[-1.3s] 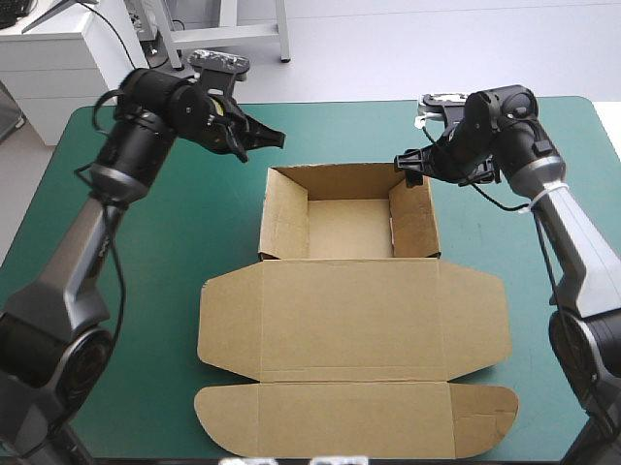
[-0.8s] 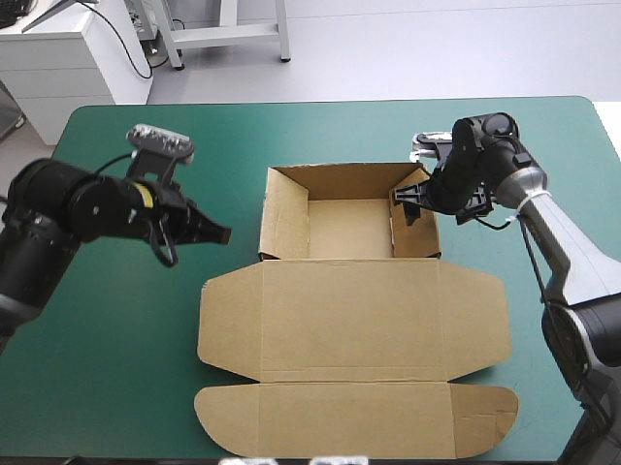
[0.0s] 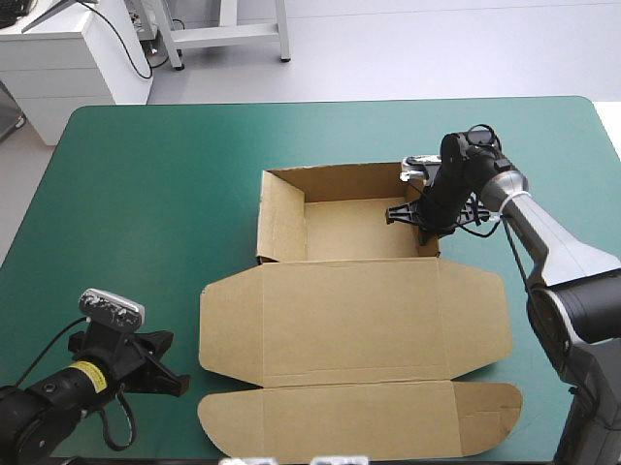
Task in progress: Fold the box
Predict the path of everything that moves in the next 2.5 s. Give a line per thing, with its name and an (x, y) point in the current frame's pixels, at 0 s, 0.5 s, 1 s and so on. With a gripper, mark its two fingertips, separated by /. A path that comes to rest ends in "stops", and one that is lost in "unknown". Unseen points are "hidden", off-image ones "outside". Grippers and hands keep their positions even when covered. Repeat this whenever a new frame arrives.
brown cardboard box: (355, 314) (414, 229) (523, 228) (532, 246) (536, 248) (539, 250)
left gripper: (170, 336)/(185, 386) (159, 339)/(173, 398) stops
right gripper: (423, 243)/(431, 241) (491, 171)/(499, 169) (612, 167)/(619, 168) outside outside (474, 181)/(473, 191)

